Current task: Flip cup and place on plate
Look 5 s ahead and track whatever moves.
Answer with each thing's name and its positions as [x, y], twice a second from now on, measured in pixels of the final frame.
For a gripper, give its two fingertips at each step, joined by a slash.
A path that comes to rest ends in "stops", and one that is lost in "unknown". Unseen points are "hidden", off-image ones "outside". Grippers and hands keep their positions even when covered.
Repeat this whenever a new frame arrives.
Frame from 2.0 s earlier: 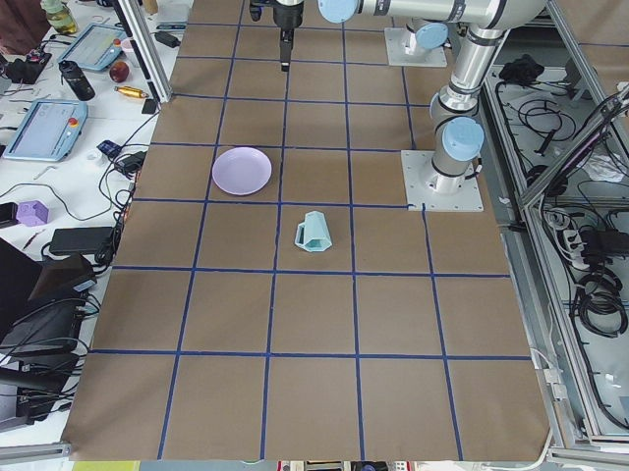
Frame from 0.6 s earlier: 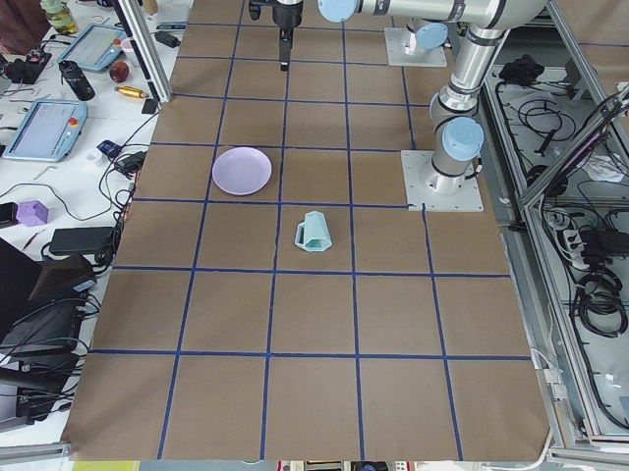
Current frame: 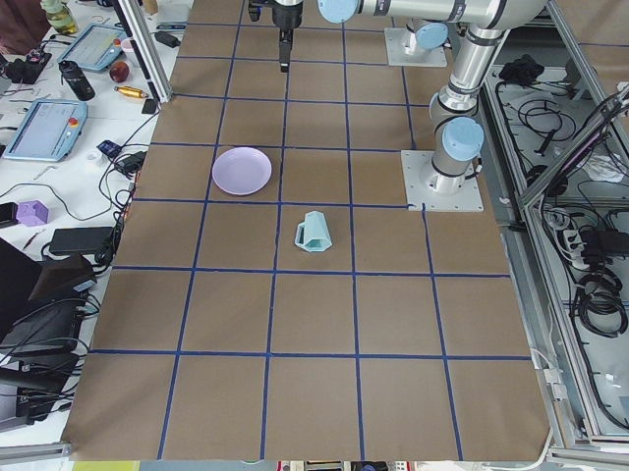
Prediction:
robot's left gripper: [284, 72]/[286, 53] [283, 86]/[285, 65] [287, 118]/[289, 94] [297, 159]/[299, 131] [302, 202]/[304, 170] [306, 227]/[306, 194] [313, 242]/[311, 211] [315, 248]/[313, 219] [315, 244]/[312, 218] [318, 239]/[315, 215] [320, 227]/[318, 216]

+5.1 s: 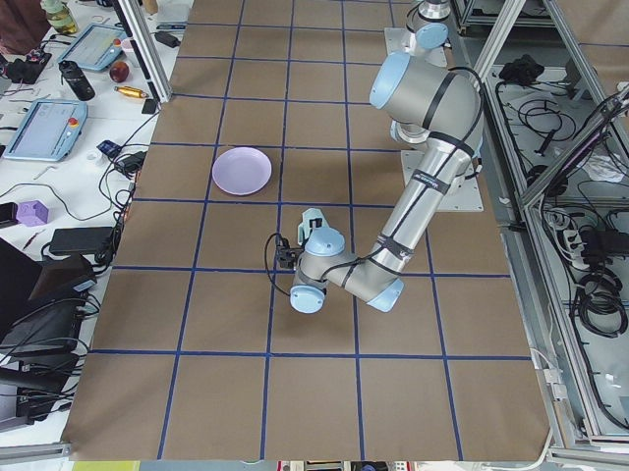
mint green faceted cup: [313, 229] [307, 219] [291, 200] [269, 174] [250, 154] [240, 155] [235, 158] [236, 161] stops
robot's left gripper: [320, 226]/[319, 217] [315, 214]/[315, 213] [299, 184]/[299, 183] [274, 151]/[275, 149] [258, 141]/[259, 139] [250, 144]/[251, 143] [248, 147]/[249, 147] [249, 152]/[249, 151] [249, 155]/[250, 154] [244, 153]/[252, 142] [251, 122]/[261, 103]

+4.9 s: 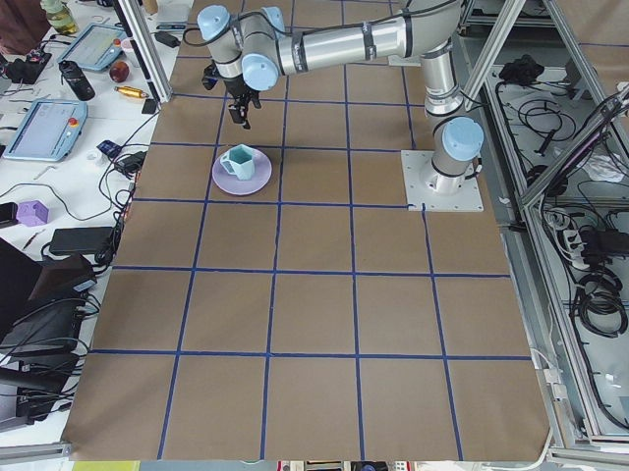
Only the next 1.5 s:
robot's left gripper: [248, 129]/[258, 110] [271, 98]/[277, 79] [290, 79]/[294, 60] [301, 79]/[302, 59]

